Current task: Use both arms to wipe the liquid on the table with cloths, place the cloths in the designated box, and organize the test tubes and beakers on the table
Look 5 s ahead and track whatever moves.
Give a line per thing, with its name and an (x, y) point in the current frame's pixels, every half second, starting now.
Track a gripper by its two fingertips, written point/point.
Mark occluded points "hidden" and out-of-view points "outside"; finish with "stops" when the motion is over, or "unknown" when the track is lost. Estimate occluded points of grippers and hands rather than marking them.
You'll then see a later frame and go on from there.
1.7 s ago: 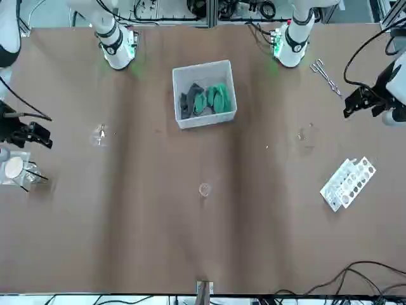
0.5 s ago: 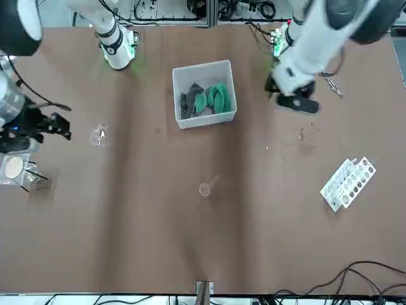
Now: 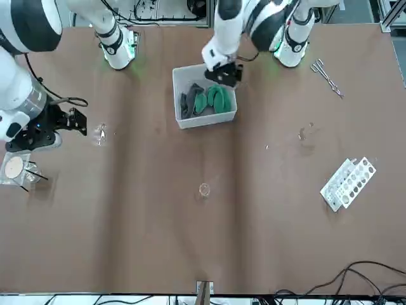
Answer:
green cloth: (219, 98) (219, 99) (219, 100) (220, 104) (223, 110) (226, 116) (250, 141) (265, 150) (258, 150) (272, 143) (293, 132)
left gripper: (86, 135)/(83, 132) (91, 133)/(88, 130) (96, 131)/(93, 128) (104, 128)/(101, 125) (116, 125)/(113, 122) (129, 121)/(126, 118) (174, 107)/(166, 106) (198, 96)/(184, 97) (199, 106)/(181, 107) (200, 107)/(182, 106) (201, 107)/(183, 103)
right gripper: (218, 87)/(231, 88) (215, 94)/(226, 96) (212, 101)/(221, 103) (212, 107)/(219, 108) (217, 109)/(223, 110) (222, 112)/(226, 111) (248, 137)/(252, 136) (264, 148)/(267, 149) (256, 149)/(260, 151) (269, 143)/(272, 145) (289, 134)/(292, 136)

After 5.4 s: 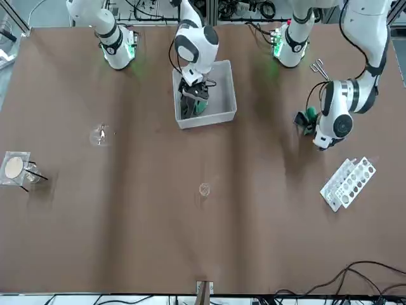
green cloth: (310, 121) (304, 125) (270, 156) (265, 161) (277, 145) (290, 130) (302, 114) (265, 106) (232, 98) (224, 100) (222, 105)
gray and green cloth: (193, 102) (193, 102) (192, 103) (190, 104) (183, 109) (176, 113) (169, 118) (133, 128) (117, 136) (112, 137) (108, 135)
left gripper: (201, 107)/(183, 103) (201, 111)/(184, 104) (197, 111)/(186, 106) (192, 109)/(188, 107) (185, 114)/(181, 111) (178, 118)/(174, 115) (171, 122)/(167, 119) (135, 137)/(132, 134) (117, 139)/(114, 137) (112, 135)/(109, 134) (109, 132)/(105, 130)
right gripper: (305, 122)/(308, 125) (301, 124)/(303, 127) (268, 153)/(271, 156) (262, 158)/(265, 161) (275, 144)/(278, 146) (287, 129)/(291, 132) (300, 115)/(303, 118) (263, 105)/(267, 105) (231, 94)/(235, 94) (223, 98)/(227, 98) (220, 105)/(225, 105)

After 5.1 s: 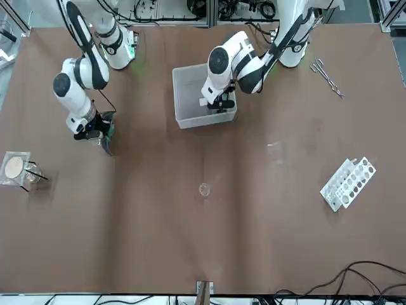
gray and green cloth: (108, 135) (122, 136) (133, 137) (117, 141) (106, 145) (124, 144) (135, 146) (147, 143) (185, 106) (205, 96) (207, 97)
clear glass test tube: (211, 184) (211, 184) (211, 184) (211, 184) (211, 184) (211, 184) (211, 184) (211, 184) (211, 184) (212, 183) (219, 171)
left gripper: (108, 131)/(105, 130) (125, 131)/(121, 129) (136, 131)/(132, 129) (120, 134)/(116, 133) (109, 137)/(105, 136) (128, 136)/(124, 135) (139, 138)/(135, 137) (149, 135)/(146, 133) (189, 97)/(185, 95) (208, 78)/(195, 77) (208, 109)/(191, 108)
right gripper: (219, 107)/(225, 107) (214, 114)/(227, 116) (215, 136)/(227, 140) (220, 165)/(229, 167) (215, 180)/(224, 184) (210, 178)/(220, 183) (210, 177)/(218, 181) (212, 178)/(217, 181) (213, 179)/(216, 180) (213, 179)/(216, 180) (220, 166)/(223, 167)

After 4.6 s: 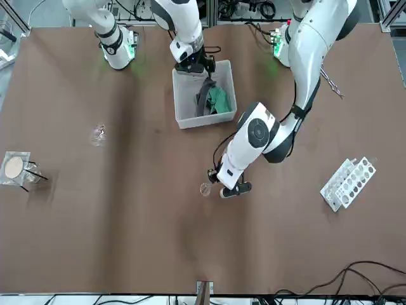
clear glass test tube: (212, 183) (221, 168) hidden hidden hidden (371, 165) (368, 166) (367, 166) stops
left gripper: (211, 76)/(195, 76) (207, 117)/(191, 116) (194, 156)/(179, 158) (181, 176)/(167, 186) (180, 175)/(168, 195) (181, 179)/(175, 205) (185, 171)/(184, 199) (190, 170)/(190, 196) (197, 174)/(196, 199) (201, 176)/(200, 200) (205, 175)/(204, 199)
right gripper: (213, 179)/(216, 180) (222, 163)/(225, 164) (254, 161)/(257, 162) (309, 167)/(312, 169) (359, 166)/(361, 169) (380, 158)/(382, 162) (378, 159)/(379, 163) (376, 161)/(378, 165) (374, 162)/(376, 167) (371, 164)/(373, 168) (365, 158)/(372, 162)

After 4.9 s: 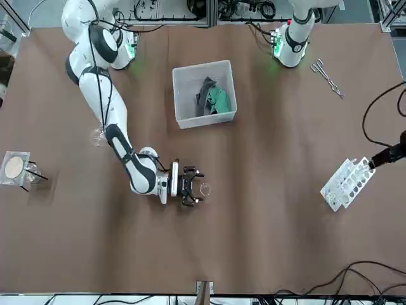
small glass beaker: (205, 189) (205, 189) (205, 187) (204, 185) (202, 188) (194, 199) (170, 216) (127, 225) (84, 216) (53, 196) (30, 174)
left gripper: (204, 175)/(203, 200) (209, 174)/(208, 197) (210, 176)/(209, 194) (209, 180)/(209, 192) (208, 183)/(208, 195) (201, 194)/(200, 205) (177, 211)/(175, 222) (136, 220)/(132, 233) (94, 211)/(91, 224) (64, 191)/(61, 203) (41, 170)/(38, 181)
right gripper: (369, 164)/(371, 169) (351, 136)/(375, 136) (346, 131)/(375, 130) stops

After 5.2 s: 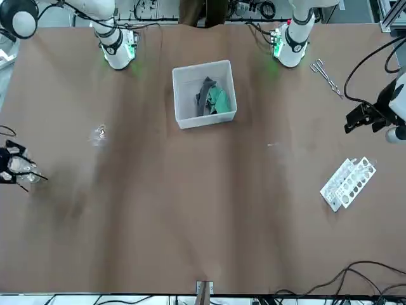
small glass beaker: (23, 166) (10, 163) (13, 167) (9, 166) stops
left gripper: (34, 163)/(30, 173) (17, 158)/(14, 168) (21, 162)/(17, 173) (17, 161)/(12, 172) (19, 160)/(11, 175) (18, 156)/(7, 177) (15, 152)/(2, 177) (12, 149)/(0, 176) (11, 153)/(0, 183) (27, 162)/(21, 193) (80, 184)/(75, 212)

